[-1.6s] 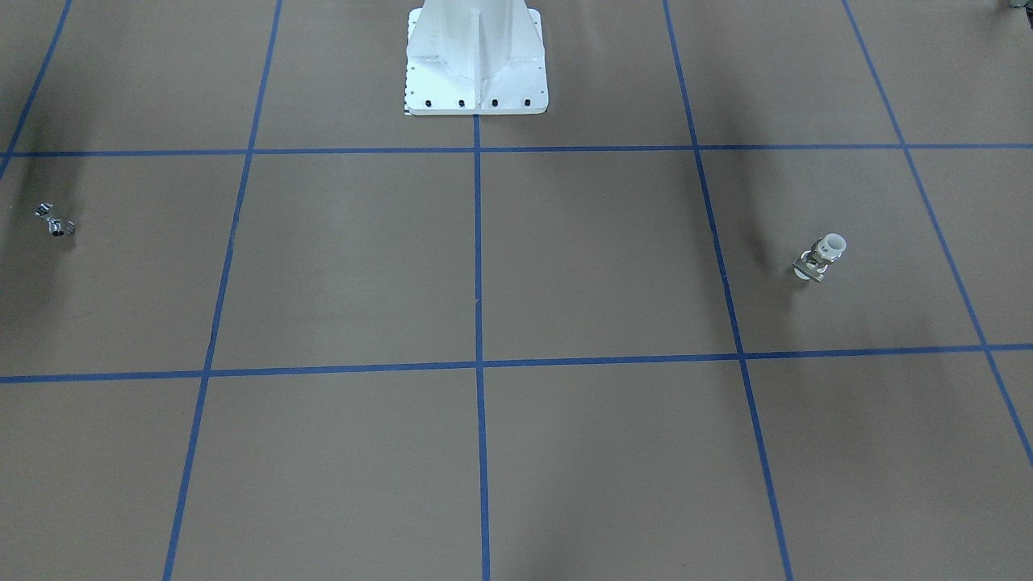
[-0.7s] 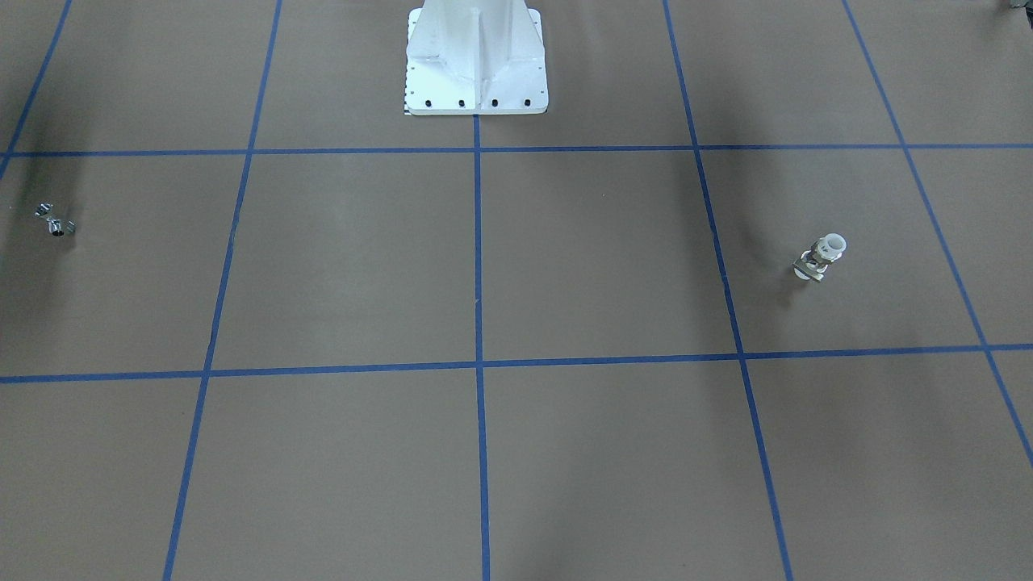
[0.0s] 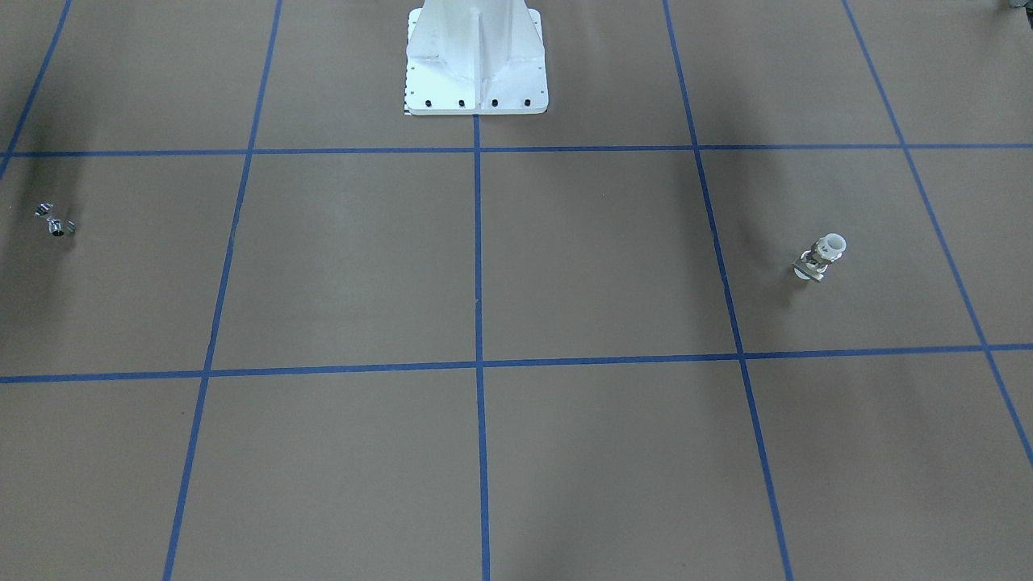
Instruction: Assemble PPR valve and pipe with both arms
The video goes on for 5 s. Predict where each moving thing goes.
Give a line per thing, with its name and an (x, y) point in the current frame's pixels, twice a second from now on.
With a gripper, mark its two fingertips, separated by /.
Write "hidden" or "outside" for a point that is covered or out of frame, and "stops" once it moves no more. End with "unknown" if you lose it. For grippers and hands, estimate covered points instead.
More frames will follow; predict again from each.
white PPR valve: (820, 257) (820, 257) (820, 257) (820, 257) (820, 257) (820, 257) (820, 257) (815, 258) (793, 264) (726, 271) (628, 279)
robot's left gripper: outside outside outside/(977, 207) (947, 253)/(886, 234) (858, 265)/(801, 250) (853, 264)/(798, 249) (845, 264)/(800, 252) (831, 260)/(804, 253) (809, 260)/(783, 256) (760, 275)/(736, 279) (605, 261)/(580, 270)

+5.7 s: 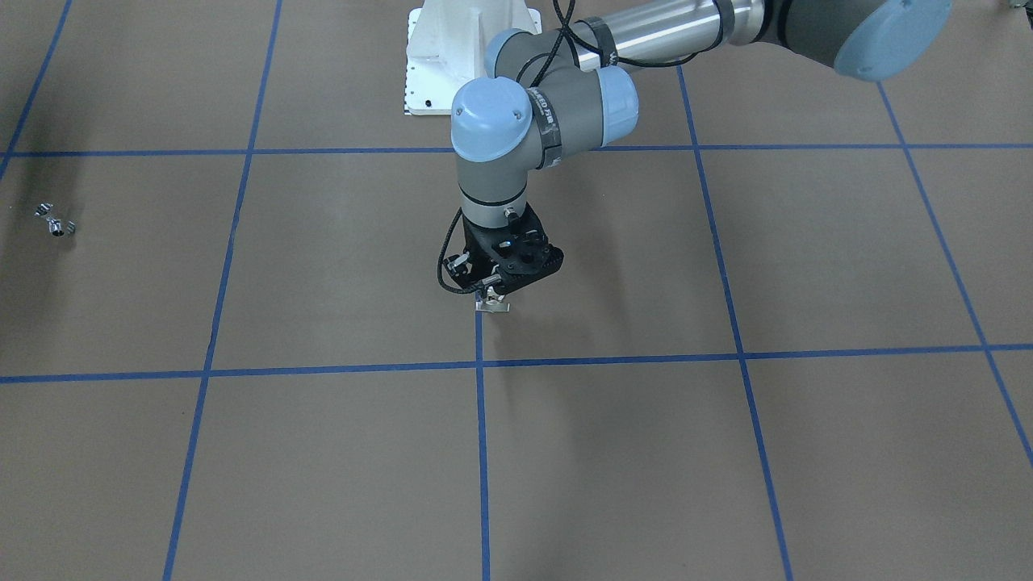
white PPR valve: (494, 290) (488, 286) (482, 282) (477, 278) stops
robot's left gripper: (509, 283)/(484, 294) (496, 278)/(471, 288) (494, 274)/(468, 284) (498, 270)/(462, 282) (505, 260)/(448, 274) (560, 231)/(498, 239) (744, 219)/(672, 217) (1003, 228)/(917, 213) outside outside outside
robot's right gripper: outside outside outside outside outside outside outside outside (17, 195)/outside (30, 189)/outside (68, 202)/(9, 219)

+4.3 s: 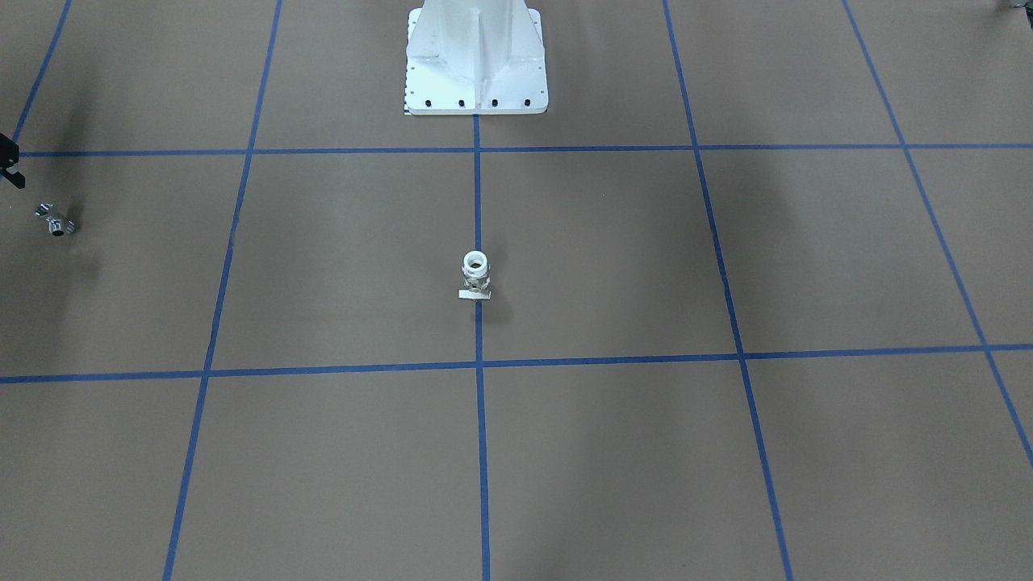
small chrome pipe fitting: (55, 220) (55, 220) (55, 220) (55, 220) (55, 220) (68, 233) (87, 254) (126, 270) (233, 271) (340, 272) (412, 265)
robot's right gripper: (23, 188)/outside (57, 197)/outside (69, 208)/(16, 224) (66, 216)/(19, 230) (67, 216)/(29, 229) (62, 220)/(42, 227) (76, 235)/(59, 241) (120, 279)/(102, 285) (191, 291)/(171, 295) (338, 279)/(318, 280) (444, 255)/(425, 252)

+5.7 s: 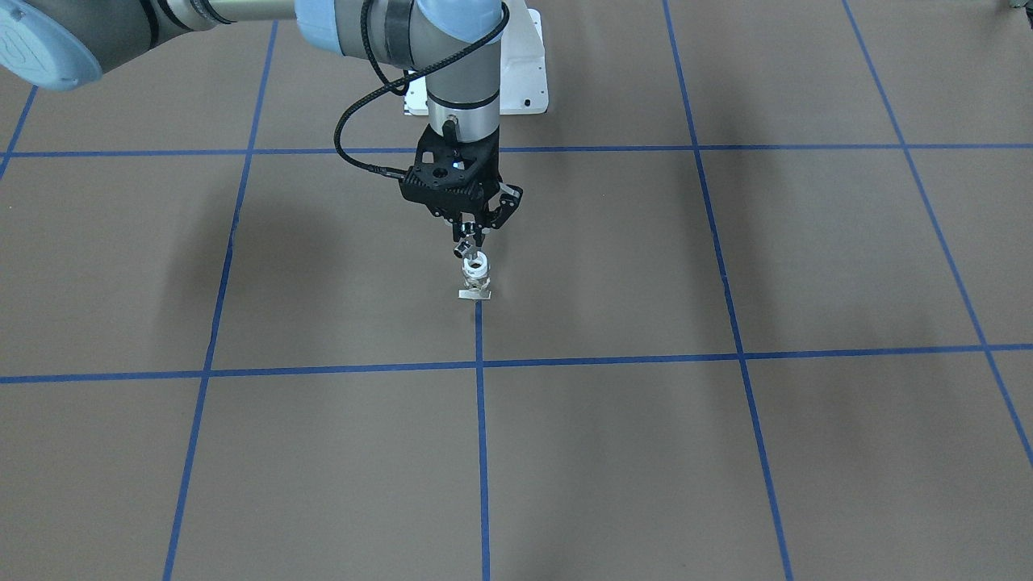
robot's right gripper: (480, 246)/(462, 243) (483, 248)/(465, 245) (484, 259)/(466, 256) (486, 259)/(468, 256) (487, 256)/(470, 253) (484, 256)/(467, 253) (483, 255)/(466, 252) (483, 256)/(466, 252) (499, 254)/(452, 246) (504, 252)/(440, 245) (423, 280)/(350, 276)

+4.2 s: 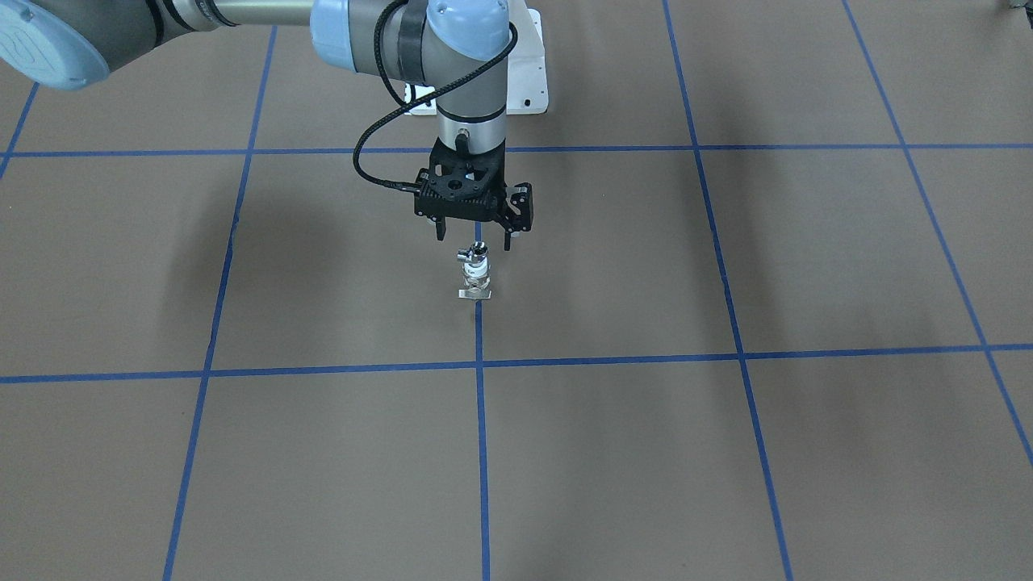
robot's right gripper: (506, 251)/(447, 242) (492, 261)/(425, 255) (342, 288)/(263, 288) (99, 306)/(5, 322) outside outside outside outside stops

